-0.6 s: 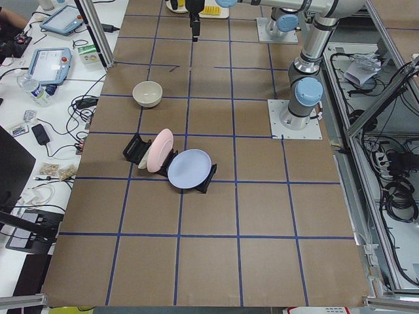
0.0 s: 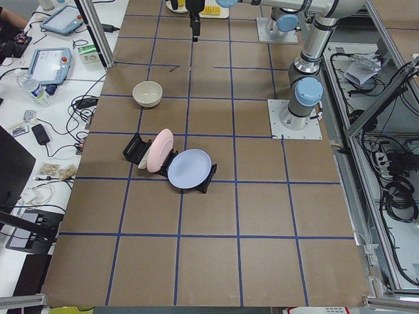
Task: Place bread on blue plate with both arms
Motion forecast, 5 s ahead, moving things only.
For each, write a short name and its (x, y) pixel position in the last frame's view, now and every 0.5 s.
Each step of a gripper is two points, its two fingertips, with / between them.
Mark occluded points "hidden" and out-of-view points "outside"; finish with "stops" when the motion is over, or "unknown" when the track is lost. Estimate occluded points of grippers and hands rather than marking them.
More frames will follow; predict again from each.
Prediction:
blue plate: (189, 169) (189, 169) (189, 169) (189, 169) (189, 169) (189, 169) (189, 169) (191, 168) (193, 167) (195, 163) (198, 139)
right gripper: (195, 41)/(195, 38) (198, 65)/(199, 61) (201, 88)/(204, 83) (203, 111)/(208, 106) (205, 153)/(210, 148) (206, 174)/(212, 168) (207, 178)/(213, 173) (209, 179)/(214, 174) (211, 176)/(215, 173) (214, 171)/(216, 169) (215, 148)/(217, 146)
left gripper: (175, 10)/(175, 7) outside outside outside outside outside (208, 13)/(208, 9) (208, 13)/(208, 9) (209, 12)/(209, 9) (210, 10)/(210, 8) (208, 7)/(208, 4)

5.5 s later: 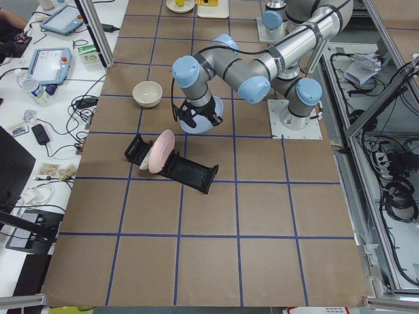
blue plate: (201, 114) (191, 82) (186, 61) (189, 63) (192, 65) stops
yellow ridged bread: (208, 1) (206, 2) (203, 6) (197, 12) (193, 21) (195, 37) (197, 53) (196, 58) (196, 63) stops
right gripper: (217, 124)/(219, 122) (200, 93)/(202, 91) (190, 73)/(191, 71) (190, 75)/(191, 72) (190, 75)/(190, 72) (190, 58)/(190, 55) (190, 42)/(190, 38) (196, 44)/(196, 40) (202, 48)/(202, 44) (198, 48)/(198, 45) (195, 49)/(195, 45)
left gripper: (207, 3)/(207, 0) outside outside outside (192, 21)/(192, 19) (194, 38)/(194, 35) (196, 54)/(196, 51) (191, 56)/(191, 52) (187, 57)/(187, 52) (181, 36)/(181, 32) (176, 16)/(176, 12)

